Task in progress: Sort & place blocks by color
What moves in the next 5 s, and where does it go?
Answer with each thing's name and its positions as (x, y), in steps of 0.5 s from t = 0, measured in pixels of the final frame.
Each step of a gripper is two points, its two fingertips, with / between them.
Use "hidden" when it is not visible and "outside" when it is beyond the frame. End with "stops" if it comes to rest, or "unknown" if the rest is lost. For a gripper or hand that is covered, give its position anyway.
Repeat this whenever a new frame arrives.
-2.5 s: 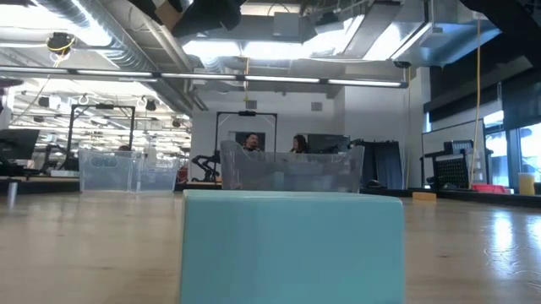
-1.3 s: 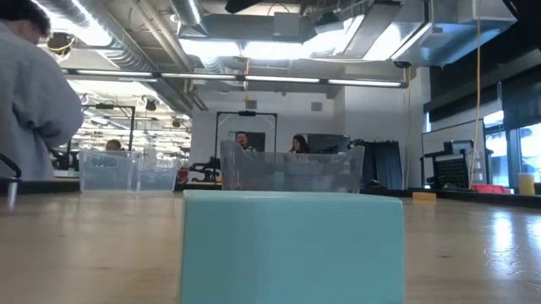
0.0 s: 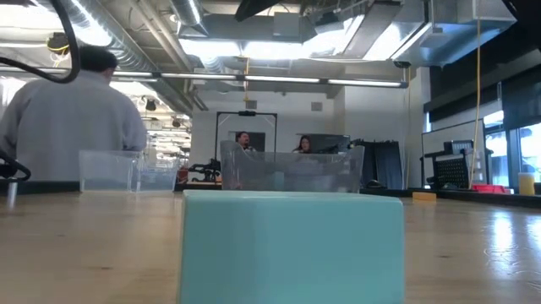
teal block: (292, 255) (292, 255) (292, 255) (292, 255) (292, 255) (292, 255) (292, 255) (292, 255) (292, 255) (301, 201) (276, 74)
robot's left gripper: outside outside outside outside (136, 37)/(138, 7) (196, 57)/(201, 18) (253, 15)/outside (270, 127)/(290, 46) (253, 272)/(277, 286) (270, 256)/(289, 251) (263, 74)/(274, 59)
robot's right gripper: (248, 15)/(239, 20) (251, 16)/(242, 21) (300, 29)/(292, 37) (324, 49)/(328, 60) outside/(339, 15) outside outside outside stops

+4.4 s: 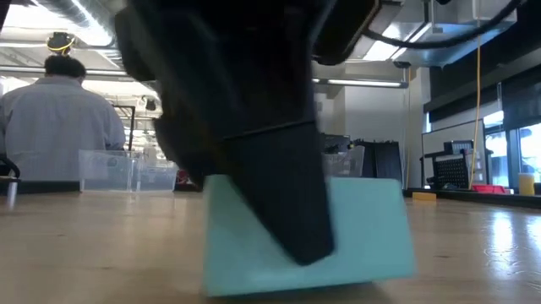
teal block: (307, 234) (278, 71) (266, 88) (276, 127) (286, 166) (292, 190) stops
robot's left gripper: (265, 270)/(284, 270) (271, 94)/(285, 78) (262, 98)/(269, 92) (277, 159)/(282, 156) (279, 192)/(283, 191) (289, 162)/(298, 158) (251, 121)/(264, 119) (236, 147)/(251, 145) (229, 175)/(243, 175) (229, 180)/(242, 180) (228, 190)/(237, 191)
robot's right gripper: outside outside outside/(450, 2) outside/(442, 5) outside/(440, 3) outside/(442, 5) outside/(440, 7) outside/(429, 6) outside/(420, 13) outside/(413, 19) (410, 7)/(405, 24)

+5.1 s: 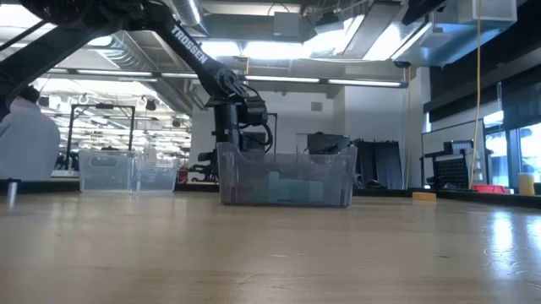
small orange block: hidden hidden (186, 113) (161, 142) (150, 156) (149, 166) (146, 180) stops
robot's left gripper: (229, 190)/(236, 191) (223, 161)/(229, 161) (186, 117)/(193, 119) (155, 148)/(164, 150) (146, 162)/(156, 163) (145, 161)/(160, 163) (177, 131)/(191, 128) (199, 83)/(211, 75) (205, 74)/(216, 64) (204, 75)/(215, 66) (201, 77)/(212, 69)
robot's right gripper: (410, 7)/(404, 23) (400, 15)/(397, 26) (400, 15)/(398, 26) (399, 15)/(398, 26) (399, 14)/(398, 26) (399, 14)/(398, 26) (408, 36)/(415, 45) (409, 80)/(428, 80) (403, 124)/(421, 121) (395, 154)/(413, 152) (405, 171)/(423, 168)

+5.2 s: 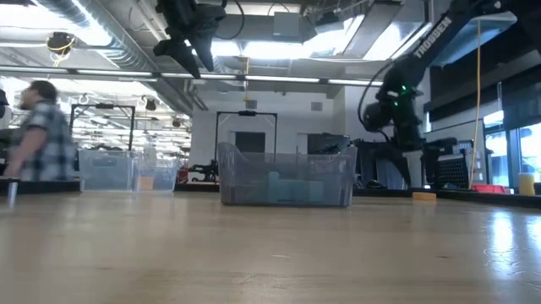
long flat orange block: (424, 196) (417, 196) (407, 195) (380, 195) (374, 195) (374, 195) (374, 195) (374, 195) (371, 195) (344, 171) (301, 128)
robot's left gripper: (201, 77)/(212, 71) (201, 77)/(212, 70) (201, 77)/(212, 70) (201, 77)/(212, 71) (201, 77)/(212, 71) (201, 77)/(212, 71) (201, 77)/(212, 71) (201, 77)/(212, 70) (201, 77)/(213, 70) (202, 77)/(215, 68) (213, 71)/(226, 58)
robot's right gripper: (409, 185)/(428, 182) (407, 194)/(426, 193) (392, 193)/(410, 195) (368, 191)/(384, 193) (364, 178)/(380, 177) (364, 188)/(380, 189) (374, 199)/(390, 200) (374, 201)/(389, 201) (376, 201)/(385, 201) (350, 180)/(357, 179) (308, 136)/(312, 135)

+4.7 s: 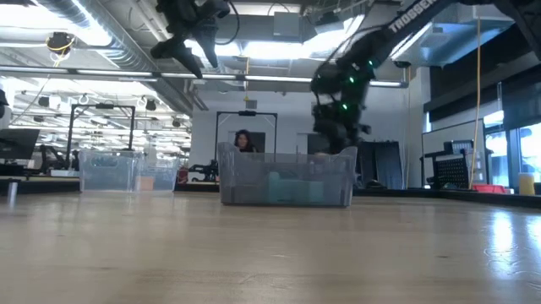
long flat orange block: (327, 156) (283, 110) (270, 93) (258, 75) (245, 58) (245, 58) (222, 72) (183, 96) (148, 127) (121, 158) (117, 169)
robot's left gripper: (203, 76)/(216, 67) (223, 61)/(234, 46) (234, 59)/(243, 42) (234, 62)/(244, 46) (238, 66)/(246, 53) (247, 58)/(249, 54) (241, 65)/(244, 62) (193, 96)/(197, 94) (135, 122)/(139, 122) (119, 157)/(123, 157) (113, 163)/(122, 163)
robot's right gripper: (334, 164)/(340, 163) (292, 118)/(296, 116) (263, 76)/(267, 75) (256, 69)/(261, 68) (253, 66)/(258, 65) (254, 67)/(259, 66) (251, 65)/(259, 65) (272, 44)/(279, 45) (293, 49)/(298, 49) stops

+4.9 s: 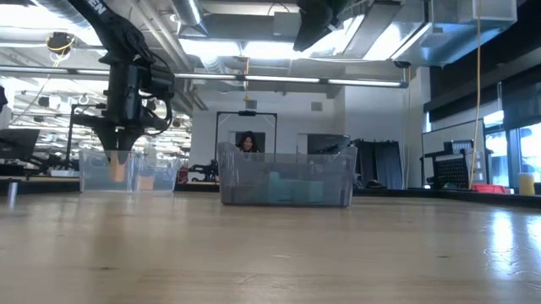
robot's left gripper: (115, 163)/(122, 163) (116, 162)/(126, 163) (130, 159)/(139, 158) (165, 108)/(173, 105) (176, 62)/(181, 54) (172, 37)/(171, 25) (162, 22)/(156, 8) (159, 18)/(152, 4) stops
robot's right gripper: (295, 52)/(301, 52) (308, 54)/(313, 54) (343, 17)/(349, 25) (411, 15)/(413, 31) outside/(522, 55) outside outside outside outside outside outside

